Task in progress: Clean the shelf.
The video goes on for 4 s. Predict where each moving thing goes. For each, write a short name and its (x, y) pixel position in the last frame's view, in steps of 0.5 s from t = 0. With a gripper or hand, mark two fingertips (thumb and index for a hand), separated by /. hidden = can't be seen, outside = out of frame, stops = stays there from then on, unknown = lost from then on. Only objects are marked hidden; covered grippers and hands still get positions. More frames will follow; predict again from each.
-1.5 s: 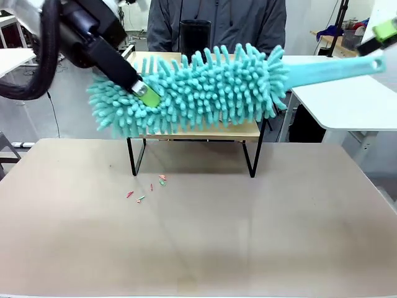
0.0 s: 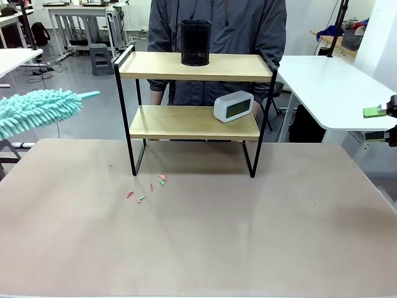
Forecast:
turquoise microfiber duster: (37, 112) (35, 107) (33, 102) (35, 100) (102, 49) (148, 33) (156, 37) (151, 36) (159, 36)
human hand on the left: outside outside (68, 77)/(65, 78) (73, 78)/(68, 78) outside (160, 76)/(165, 81) (158, 77)/(166, 84) (154, 75)/(162, 81) (160, 75)/(167, 81)
robot's left gripper: (19, 113)/(21, 120) (8, 102)/(11, 109) (7, 100)/(13, 116) (12, 97)/(20, 119) (47, 117)/(59, 152) (56, 120)/(67, 154) stops

